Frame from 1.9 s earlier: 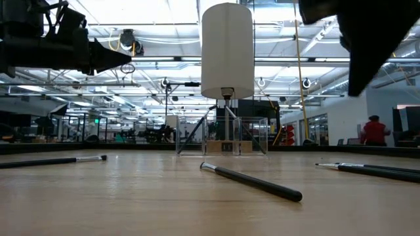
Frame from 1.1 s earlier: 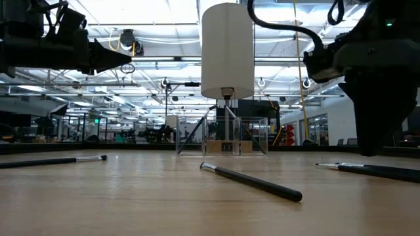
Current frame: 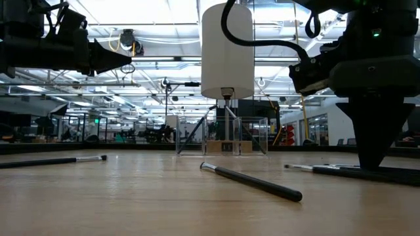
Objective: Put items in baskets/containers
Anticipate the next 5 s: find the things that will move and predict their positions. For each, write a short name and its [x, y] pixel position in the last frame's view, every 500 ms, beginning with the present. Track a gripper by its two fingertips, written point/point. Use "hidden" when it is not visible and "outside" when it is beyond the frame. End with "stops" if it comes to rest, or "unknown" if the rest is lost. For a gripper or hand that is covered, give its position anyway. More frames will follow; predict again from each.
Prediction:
thin black makeup brush: [381, 169] [383, 168] [314, 101] [218, 45] [229, 81] [237, 92] [245, 102] [253, 113] [249, 125] stops
black Solve makeup brush: [362, 175] [339, 184] [328, 192] stops
robot's right gripper: [413, 220]/[413, 220] [372, 181]/[372, 181] [289, 98]/[289, 98] [202, 24]/[202, 24] [226, 67]/[226, 67] [244, 87]/[244, 87] [247, 101]/[247, 101] [248, 105]/[248, 105] [246, 105]/[248, 106] [241, 88]/[243, 89] outside/[224, 1]

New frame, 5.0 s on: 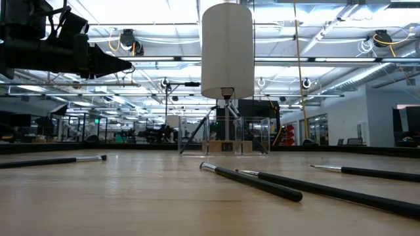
fine-tipped black makeup brush: [374, 173] [374, 173] [374, 173] [374, 173] [374, 173] [373, 173] [372, 168] [293, 74] [221, 13] [220, 52] [209, 81]
robot's left gripper: [132, 65]/[133, 64] [132, 68]/[133, 67] [132, 69]/[133, 68] [132, 69]/[133, 68] [132, 69]/[133, 68] [132, 70]/[133, 69] [132, 70]/[133, 69] [132, 70]/[133, 69] [132, 70]/[133, 69] [132, 74]/[132, 74] [132, 67]/[133, 66]
robot's right gripper: outside/[224, 1] [299, 80]/[299, 80] [347, 122]/[346, 121] [350, 159]/[354, 155] [381, 204]/[382, 197] outside [387, 212]/[387, 212] [282, 78]/[282, 78] outside [220, 47]/[220, 47] [208, 78]/[208, 78]

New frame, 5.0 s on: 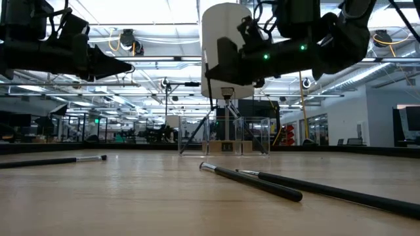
fine-tipped black makeup brush: [209, 81] [213, 99] [218, 110] [220, 116] [217, 115] [217, 96] [220, 132] stops
robot's right gripper: [208, 78]/[208, 78] [212, 97]/[212, 97] [218, 106]/[218, 106] [218, 120]/[218, 120] [215, 118]/[217, 119] [215, 96]/[219, 97] [222, 89]/[226, 90] [221, 27]/[222, 28] [256, 11]/[256, 12] [257, 75]/[257, 75] [241, 78]/[242, 78]

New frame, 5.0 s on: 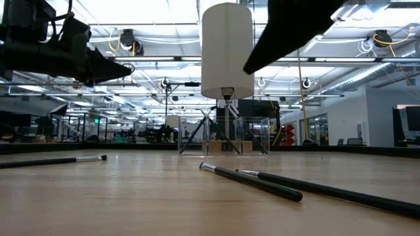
robot's left gripper: [132, 72]/[132, 71] [134, 80]/[134, 79] [108, 91]/[109, 89] [82, 125]/[83, 125] [61, 125]/[66, 125] [73, 129]/[80, 129] [69, 152]/[76, 152] [62, 167]/[68, 168] [52, 175]/[56, 179] [63, 172]/[64, 173] [68, 171]/[68, 172]
robot's right gripper: [241, 78]/[242, 78] [243, 46]/[243, 46] [274, 51]/[275, 51] [281, 37]/[281, 37] [280, 38]/[280, 38] [280, 34]/[280, 34] [281, 36]/[281, 36] [281, 34]/[281, 34] [281, 35]/[281, 35] [281, 39]/[281, 39] [281, 41]/[281, 41]

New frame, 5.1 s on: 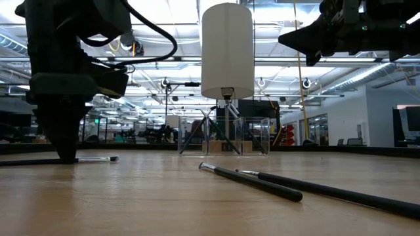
flat-tipped black makeup brush: [54, 161] [55, 162] [55, 162] [56, 162] [62, 162] [68, 161] [74, 160] [77, 159] [78, 159] [78, 160] [84, 160]
robot's left gripper: [69, 171]/[70, 173] [68, 182]/[68, 183] [68, 182]/[68, 182] [77, 172]/[77, 173] [85, 164]/[86, 164] [112, 153]/[112, 153] [165, 91]/[165, 91] [116, 129]/[117, 128] [100, 167]/[99, 171] [102, 174]/[101, 174] [114, 167]/[114, 167]

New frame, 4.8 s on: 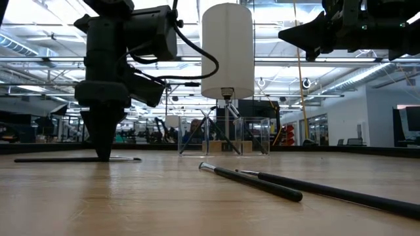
flat-tipped black makeup brush: [78, 160] [93, 160] [102, 159] [102, 159] [102, 159] [106, 158] [131, 147] [162, 119] [211, 40] [198, 65] [197, 116]
robot's left gripper: [104, 174]/[104, 174] [131, 151]/[131, 151] [133, 150]/[133, 150] [111, 152]/[108, 153] [105, 178]/[104, 180] [108, 176]/[108, 176] [132, 148]/[132, 149] [168, 123]/[168, 123] [230, 23]/[230, 23] [196, 65]/[197, 65] [200, 86]/[200, 85]

